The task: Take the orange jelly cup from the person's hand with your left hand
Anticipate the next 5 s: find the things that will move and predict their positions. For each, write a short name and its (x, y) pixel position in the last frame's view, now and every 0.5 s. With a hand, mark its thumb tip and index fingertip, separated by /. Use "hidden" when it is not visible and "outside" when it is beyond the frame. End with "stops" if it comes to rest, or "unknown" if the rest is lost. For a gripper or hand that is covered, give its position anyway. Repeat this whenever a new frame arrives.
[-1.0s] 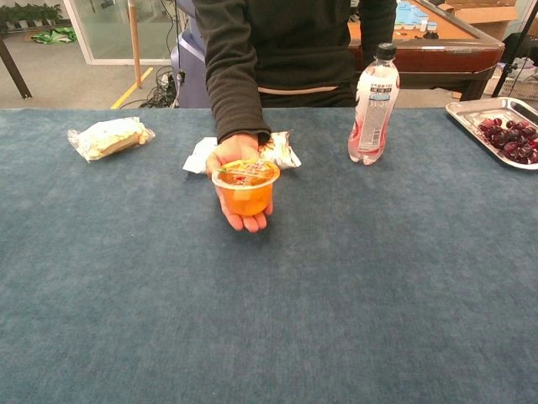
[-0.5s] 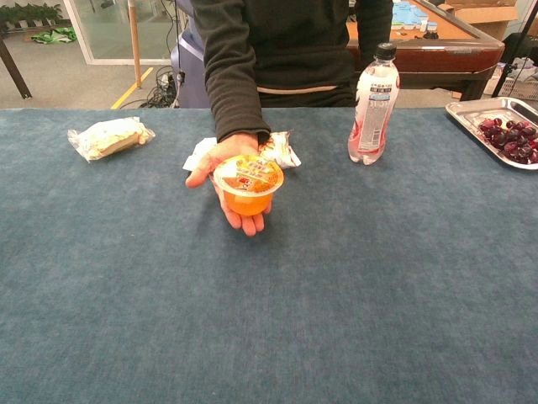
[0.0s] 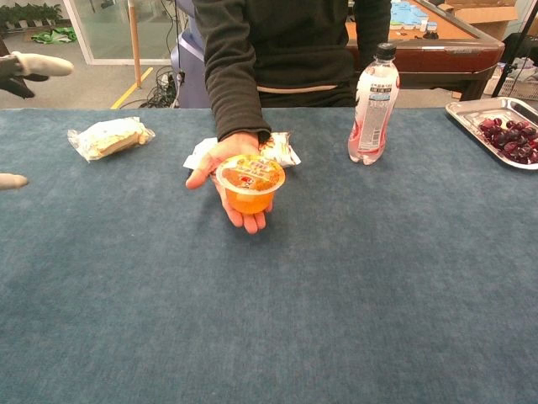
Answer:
orange jelly cup: (250, 183) (250, 183) (250, 184) (250, 185) (250, 184) (252, 184) (201, 153) (147, 184) (132, 209) (127, 210) (124, 211)
robot hand: (28, 181)/(73, 68) (146, 173)/(214, 79) (209, 193)/(282, 123) (231, 210)/(305, 153) (237, 218)/(302, 173) (247, 212)/(289, 177) (196, 181)/(238, 144) (141, 215)/(186, 177) (125, 238)/(177, 191) (104, 215)/(160, 152) outside
human hand: (188, 185)/(238, 225) (188, 189)/(237, 226) (192, 186)/(237, 226) (187, 190)/(238, 227) (188, 190)/(239, 227) (188, 189)/(239, 226) (188, 190)/(240, 219) (190, 192)/(241, 214) (194, 193)/(246, 209) (205, 194)/(249, 206) (208, 194)/(250, 204)

